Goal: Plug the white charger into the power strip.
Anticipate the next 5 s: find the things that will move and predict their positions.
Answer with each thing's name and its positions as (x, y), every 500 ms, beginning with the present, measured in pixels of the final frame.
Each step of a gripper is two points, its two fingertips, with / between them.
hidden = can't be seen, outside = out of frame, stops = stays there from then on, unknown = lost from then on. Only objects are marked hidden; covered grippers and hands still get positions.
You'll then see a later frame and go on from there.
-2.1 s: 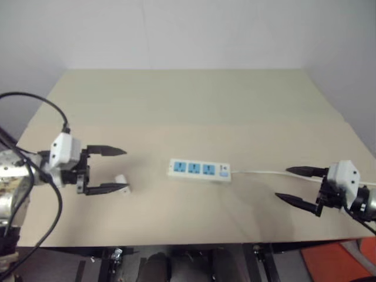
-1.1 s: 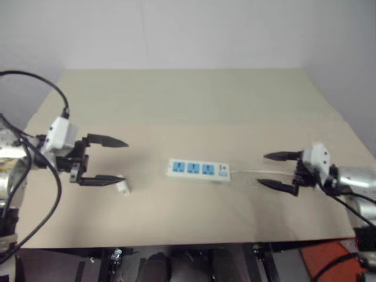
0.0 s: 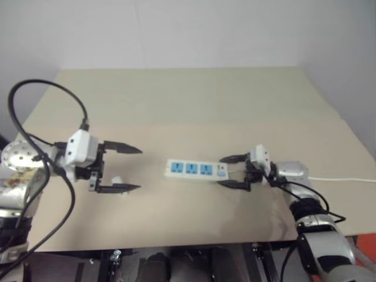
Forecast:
white power strip: (196, 170) (196, 170) (195, 169) (196, 174) (198, 189) (194, 188) stops
left gripper: (143, 152)/(141, 186) (144, 152)/(143, 186) (145, 152)/(144, 186) (145, 153)/(143, 187) (147, 155)/(139, 187) (142, 172)/(113, 192) (132, 190)/(97, 197) (128, 194)/(95, 198) (132, 191)/(100, 198) (133, 189)/(106, 198) (129, 189)/(110, 195)
right gripper: (219, 161)/(216, 182) (218, 163)/(215, 183) (218, 164)/(214, 183) (219, 168)/(215, 188) (222, 180)/(220, 204) (217, 177)/(215, 202) stops

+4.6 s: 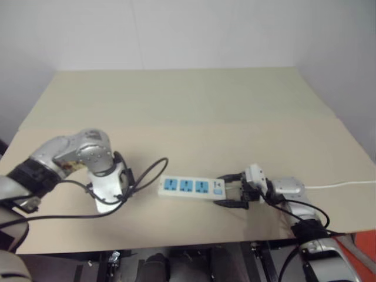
white charger: (117, 187) (118, 187) (120, 185) (129, 178) (180, 146) (193, 152) (197, 165) (202, 179) (202, 179) (201, 180) (199, 184)
left gripper: (133, 189)/(106, 197) (129, 189)/(110, 195) (127, 186)/(115, 191) (137, 177)/(125, 184) (189, 143)/(186, 153) (203, 147)/(202, 158) (207, 160)/(206, 171) (211, 174)/(210, 183) (211, 174)/(211, 184) (209, 176)/(209, 185) (207, 179)/(206, 189)

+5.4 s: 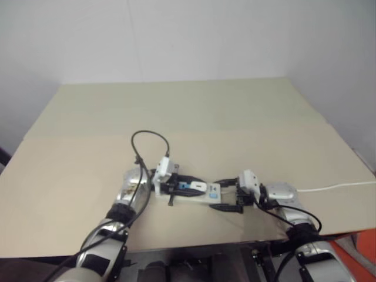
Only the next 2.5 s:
white charger: (199, 188) (199, 188) (200, 189) (200, 189) (202, 190) (207, 192)
left gripper: (206, 182)/(206, 193) (206, 182)/(206, 193) (193, 176)/(193, 194) (180, 171)/(179, 194) (152, 169)/(152, 194) (112, 174)/(116, 200)
right gripper: (212, 183)/(209, 206) (212, 183)/(209, 206) (213, 183)/(209, 206) (212, 183)/(209, 207) (225, 184)/(223, 209) (258, 185)/(260, 213)

